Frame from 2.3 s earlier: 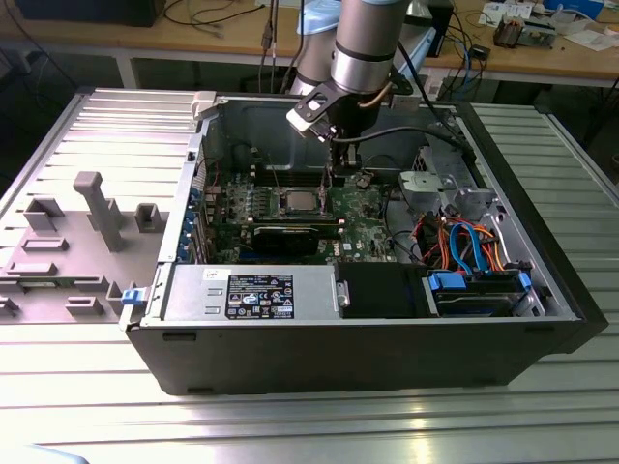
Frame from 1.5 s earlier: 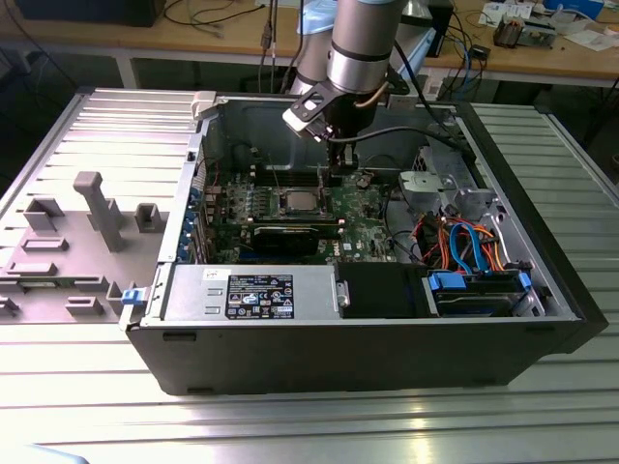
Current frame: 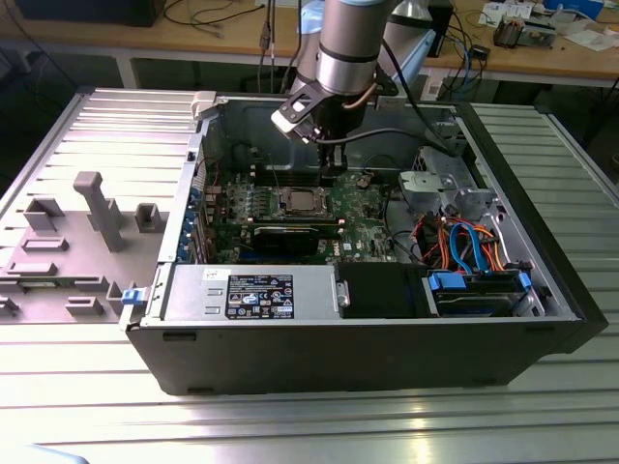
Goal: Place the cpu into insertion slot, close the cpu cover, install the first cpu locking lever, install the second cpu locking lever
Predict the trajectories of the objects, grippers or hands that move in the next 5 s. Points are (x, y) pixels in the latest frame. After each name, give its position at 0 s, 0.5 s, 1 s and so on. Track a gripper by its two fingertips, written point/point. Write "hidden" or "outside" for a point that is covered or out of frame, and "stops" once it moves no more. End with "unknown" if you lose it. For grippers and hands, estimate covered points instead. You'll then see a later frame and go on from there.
gripper: (324, 185)/(324, 185) (323, 186)/(323, 185) (321, 186)/(321, 185) (320, 186)/(320, 186) (319, 186)/(319, 186) (317, 186)/(317, 186) (316, 186)/(316, 186) (314, 187)/(314, 186) stops

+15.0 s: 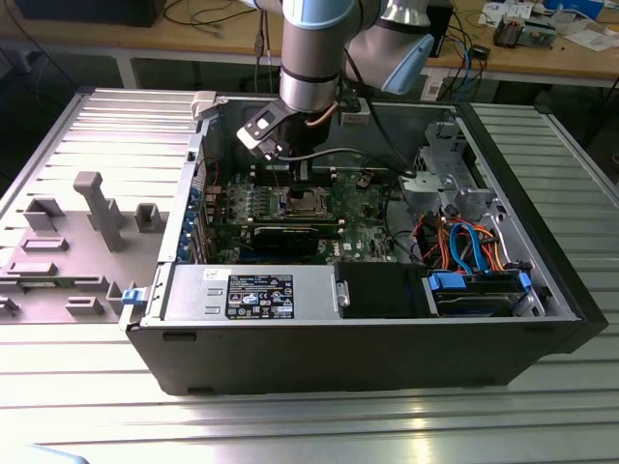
gripper: (296, 197)/(296, 196) (295, 198)/(295, 198) (293, 199)/(292, 199) (292, 200)/(292, 200) (292, 201)/(292, 201) (292, 202)/(292, 201) (295, 198)/(295, 198) (304, 198)/(304, 197) (306, 193)/(306, 193) (306, 185)/(306, 184) (307, 179)/(307, 179)

